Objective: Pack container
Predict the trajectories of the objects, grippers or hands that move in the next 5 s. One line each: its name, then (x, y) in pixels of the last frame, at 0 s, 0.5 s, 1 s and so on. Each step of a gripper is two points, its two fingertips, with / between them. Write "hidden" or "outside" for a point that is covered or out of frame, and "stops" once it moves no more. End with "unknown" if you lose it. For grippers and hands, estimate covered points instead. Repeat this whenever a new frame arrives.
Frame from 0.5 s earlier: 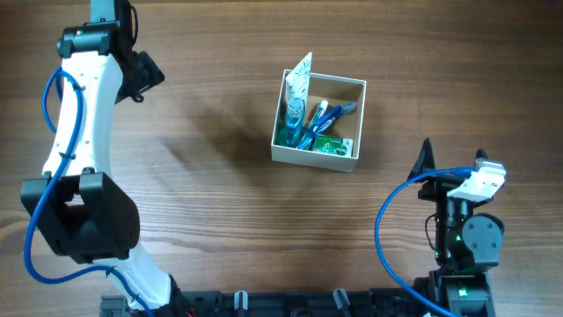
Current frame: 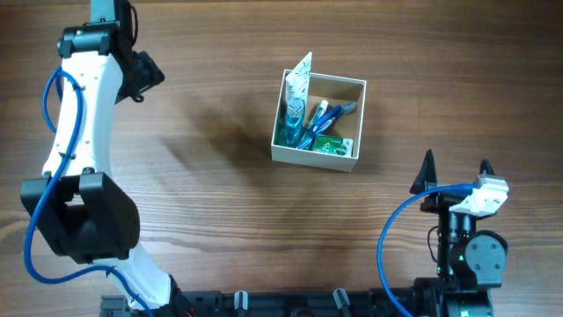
robot's left gripper: (106, 107)/(147, 84) (106, 107)/(147, 84) (106, 107)/(147, 84) (106, 107)/(147, 84) (106, 107)/(147, 84) (106, 107)/(147, 84) (106, 107)/(147, 84) (106, 107)/(147, 84) (106, 107)/(147, 84) (108, 107)/(149, 85) (114, 80)/(159, 55)
robot's right gripper: (431, 152)/(482, 161) (429, 156)/(480, 164) (422, 159)/(470, 168) (426, 154)/(475, 162) (423, 157)/(470, 165) stops

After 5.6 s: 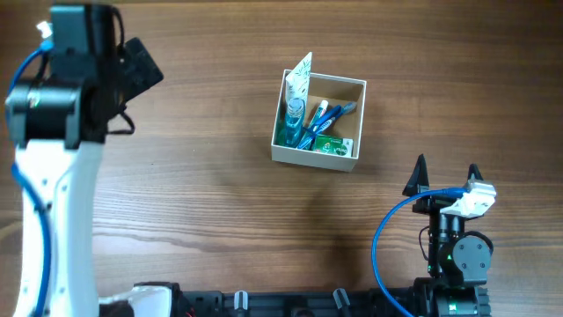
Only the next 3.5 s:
robot's left gripper: (89, 94)/(139, 64) (93, 125)/(139, 94) (110, 163)/(149, 139) (121, 168)/(168, 157) (132, 166)/(179, 160) (141, 169)/(187, 166) stops

